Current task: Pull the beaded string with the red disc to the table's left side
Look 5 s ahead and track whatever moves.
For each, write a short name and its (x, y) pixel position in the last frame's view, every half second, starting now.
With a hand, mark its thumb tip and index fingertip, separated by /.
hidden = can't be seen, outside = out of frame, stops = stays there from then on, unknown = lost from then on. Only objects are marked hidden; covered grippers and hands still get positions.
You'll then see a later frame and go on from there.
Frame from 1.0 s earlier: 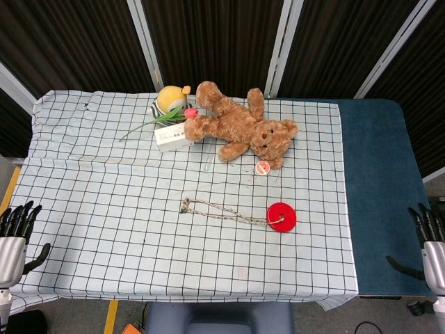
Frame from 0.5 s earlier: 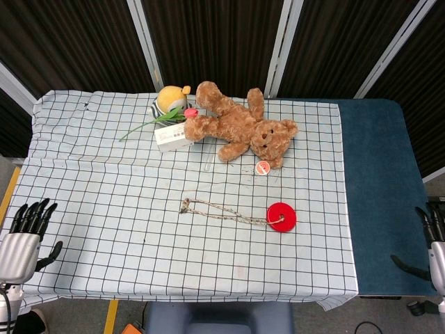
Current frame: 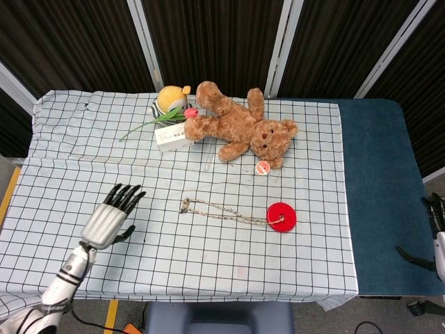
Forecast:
red disc with beaded string: (264, 216) (264, 216) (264, 216) (264, 216) (264, 216) (264, 216) (264, 216) (263, 216) (261, 215) (218, 214) (149, 208)
left robot hand: (133, 227)/(145, 193) (171, 218)/(188, 189) (184, 220)/(200, 192) (193, 219)/(206, 199) (197, 216)/(205, 203) (199, 213)/(203, 205) (198, 212)/(202, 205) (195, 209)/(198, 203) (188, 207)/(190, 200) (135, 196)/(136, 189) (58, 183)/(57, 175)
right robot hand: (396, 247)/(422, 198) (405, 248)/(432, 202) (406, 249)/(433, 203) (407, 250)/(434, 204) (408, 251)/(435, 205) (408, 251)/(435, 205) (408, 251)/(435, 205) (407, 251)/(434, 204) (406, 250)/(432, 204) (400, 250)/(426, 202) (396, 250)/(420, 202)

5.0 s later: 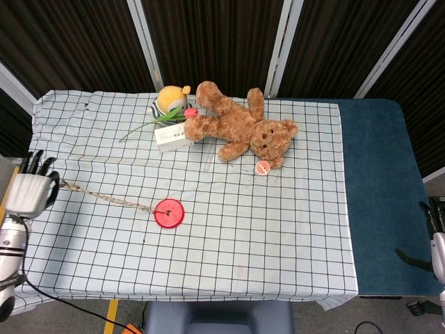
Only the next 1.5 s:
red disc with beaded string: (149, 208) (86, 202) (81, 201) (88, 205)
left robot hand: (58, 183)/(57, 175) outside (21, 175)/(20, 166) (59, 193)/(56, 154)

